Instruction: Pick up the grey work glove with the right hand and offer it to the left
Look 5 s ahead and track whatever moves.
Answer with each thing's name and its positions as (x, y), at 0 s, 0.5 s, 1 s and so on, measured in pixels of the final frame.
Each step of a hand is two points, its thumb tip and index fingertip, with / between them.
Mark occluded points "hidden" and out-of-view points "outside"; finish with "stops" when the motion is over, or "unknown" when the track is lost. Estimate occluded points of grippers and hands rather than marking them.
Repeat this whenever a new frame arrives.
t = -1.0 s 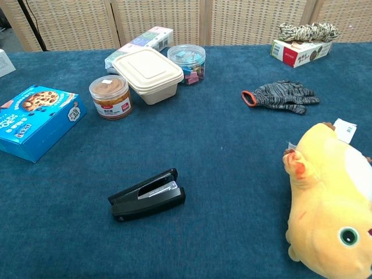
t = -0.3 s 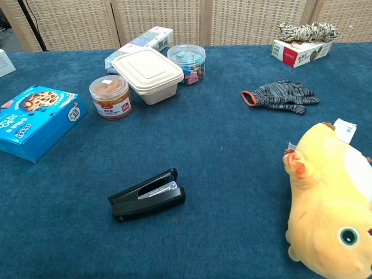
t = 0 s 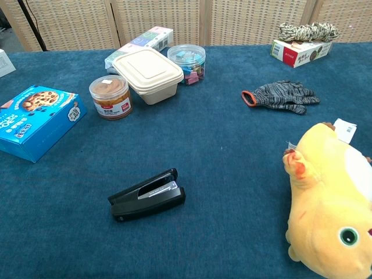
grey work glove with orange cuff: (281, 96) (281, 96) (281, 96) (281, 96) (281, 96) (281, 97) (284, 97) (263, 92) (228, 94) (188, 92) (184, 90)
right robot hand: outside (353, 93)/(327, 40) (298, 104)/(275, 61) (285, 110)/(262, 70) (283, 109)/(262, 76) (280, 108)/(264, 84) (276, 102)/(270, 85) (255, 98)/(249, 78) (221, 101)/(214, 78) (180, 100)/(174, 73) (175, 98)/(171, 71)
left robot hand: outside outside outside outside outside outside outside outside (0, 105)/(50, 37) (39, 139)/(106, 70) (65, 151)/(130, 85)

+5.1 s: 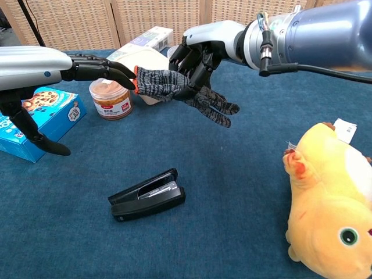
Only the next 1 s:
grey work glove with orange cuff: (183, 90) (189, 81) (191, 81)
right robot hand: (174, 97)/(171, 71) (178, 88)/(176, 62) (180, 87)/(177, 61)
left robot hand: (70, 153)/(134, 88) (71, 144)/(133, 75) (70, 142)/(128, 77)

